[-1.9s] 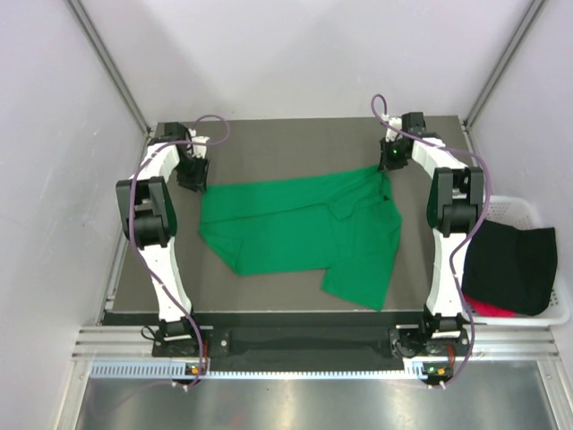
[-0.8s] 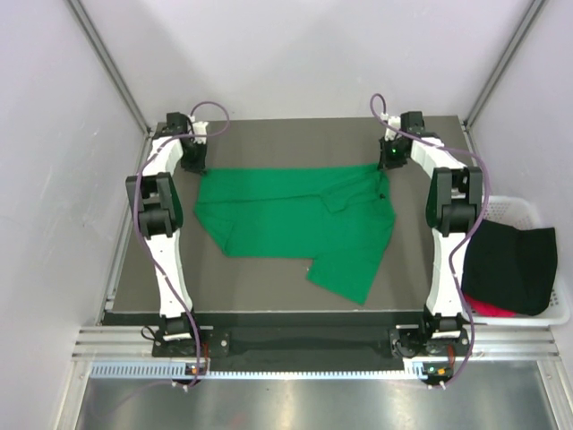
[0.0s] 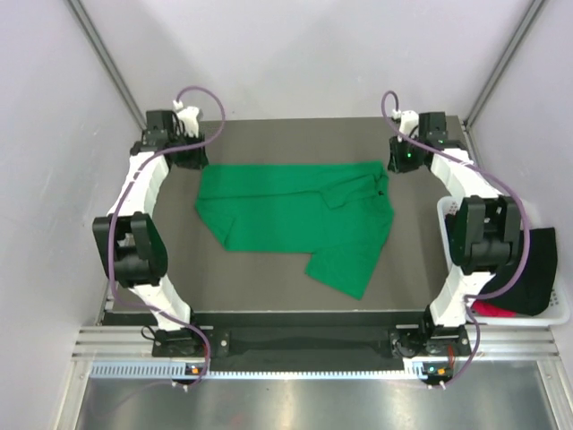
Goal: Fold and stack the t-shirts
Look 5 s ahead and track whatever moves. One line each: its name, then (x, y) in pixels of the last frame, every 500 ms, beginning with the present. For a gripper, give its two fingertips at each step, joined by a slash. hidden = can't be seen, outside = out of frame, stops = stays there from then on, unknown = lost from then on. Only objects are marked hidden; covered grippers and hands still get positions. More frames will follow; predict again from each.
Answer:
robot's left gripper: (201, 163)/(208, 164) (210, 207)/(215, 208) (212, 214)/(216, 215) (212, 214)/(216, 215) (210, 211)/(214, 212) (210, 212)/(213, 212) (210, 212)/(213, 212) (209, 213)/(212, 213) stops
robot's right gripper: (390, 169)/(393, 168) (380, 197)/(383, 196) (373, 193)/(377, 192) (381, 200)/(385, 199) (384, 190)/(389, 188) (376, 194)/(381, 193) (372, 193)/(377, 192) (374, 194)/(374, 194) stops

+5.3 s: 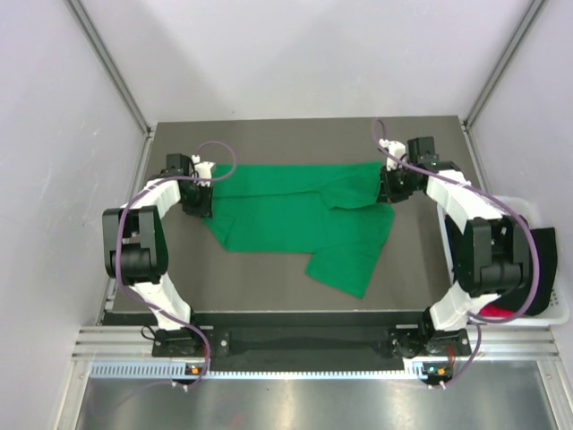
robot's left gripper: (208, 217)/(212, 217) (208, 216)/(211, 217) (208, 218)/(211, 218) (208, 218)/(211, 219) (208, 219)/(212, 219) (208, 219)/(212, 219) (208, 220)/(212, 220) (208, 220)/(212, 220) (208, 220)/(212, 220) (199, 179)/(206, 180) (183, 179)/(194, 173)
robot's right gripper: (378, 201)/(378, 201) (358, 200)/(362, 198) (324, 209)/(327, 206) (327, 208)/(330, 204) (330, 205)/(330, 204) (328, 207)/(330, 204) (330, 208)/(331, 206) (328, 208)/(328, 208) (318, 213)/(321, 208) (362, 168)/(367, 165) (374, 160)/(383, 158)

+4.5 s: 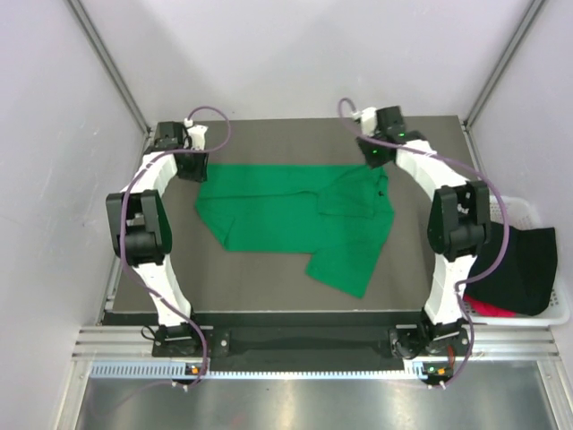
robot's left gripper: (198, 179)/(206, 180) (184, 179)/(194, 173) (195, 176)/(204, 169) (205, 172)/(205, 172) (207, 168)/(207, 168) (202, 164)/(202, 164) (195, 161)/(204, 158) (197, 186)/(208, 186) (200, 220)/(213, 221) stops
robot's right gripper: (366, 164)/(373, 161) (374, 162)/(382, 160) (373, 169)/(382, 167) (379, 169)/(379, 169) (379, 167)/(379, 167) (378, 162)/(378, 162) (391, 168)/(401, 166) (402, 210)/(409, 205) (370, 275)/(371, 263) (373, 292)/(372, 280) (365, 294)/(362, 281)

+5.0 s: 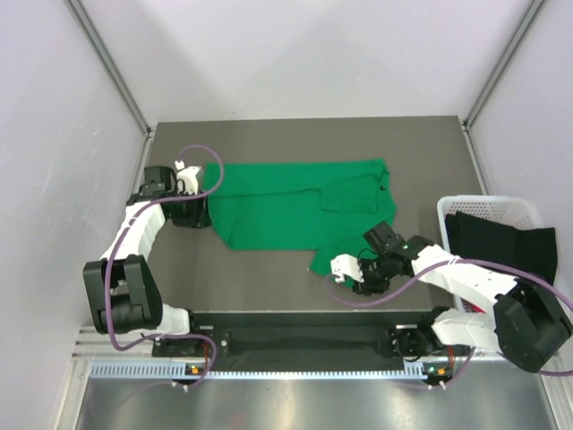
green t-shirt: (304, 213) (304, 213) (304, 213) (304, 213) (304, 213) (304, 212) (303, 210) (300, 204) (298, 197) (298, 192) (298, 191)
robot's left gripper: (199, 223)/(212, 224) (198, 223)/(211, 224) (212, 221)/(226, 224) (222, 212)/(234, 216) (230, 216)/(240, 219) (235, 216)/(235, 216) (213, 207)/(213, 207) (196, 222)/(196, 222) (199, 216)/(199, 216) (201, 187)/(201, 187) (203, 185)/(203, 185)
robot's right gripper: (365, 293)/(363, 281) (367, 295)/(365, 284) (365, 287)/(365, 287) (364, 287)/(364, 287) (364, 287)/(364, 287) (364, 286)/(364, 286) (373, 251)/(373, 251) (381, 218)/(381, 218) (382, 185)/(382, 185) (381, 172)/(381, 172) (378, 165)/(378, 165)

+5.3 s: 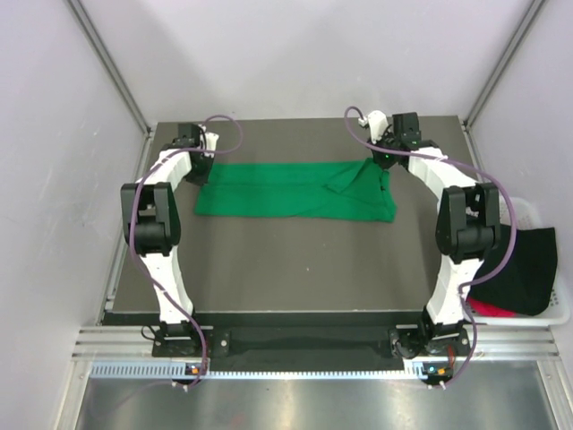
robot's left gripper: (202, 185)/(202, 185) (195, 181)/(205, 183) (216, 190)/(220, 191) (219, 203)/(221, 203) (219, 203)/(221, 203) (217, 203)/(221, 204) (207, 192)/(215, 195) (209, 205)/(218, 209) (209, 209)/(217, 213) (208, 209)/(216, 212) (201, 194)/(213, 201)
robot's right gripper: (376, 160)/(376, 160) (373, 160)/(381, 156) (355, 179)/(358, 176) (349, 189)/(352, 186) (344, 191)/(347, 188) (331, 155)/(335, 152) (374, 192)/(382, 186) (380, 215)/(389, 209) (390, 221)/(393, 219) (394, 218)/(396, 216) (389, 189)/(396, 185)

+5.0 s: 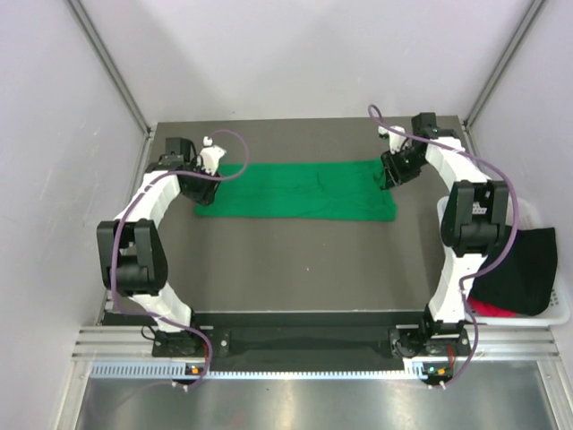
green t-shirt: (297, 191) (297, 191) (298, 190) (299, 191) (299, 196) (298, 201) (298, 202) stops
robot's left gripper: (201, 195)/(213, 202) (201, 211)/(211, 217) (192, 210)/(204, 215) (203, 209)/(203, 209) (204, 227)/(204, 227) (214, 251)/(214, 251) (204, 223)/(223, 235) (200, 215)/(218, 223) (203, 211)/(214, 216) (207, 216)/(207, 216) (207, 222)/(207, 222)
robot's right gripper: (388, 189)/(395, 185) (381, 196)/(388, 193) (379, 195)/(386, 193) (380, 192)/(383, 192) (381, 184)/(381, 184) (377, 165)/(377, 165) (378, 160)/(384, 158) (389, 172)/(396, 169) (384, 208)/(392, 206) (385, 199)/(392, 198) (388, 194)/(395, 194)

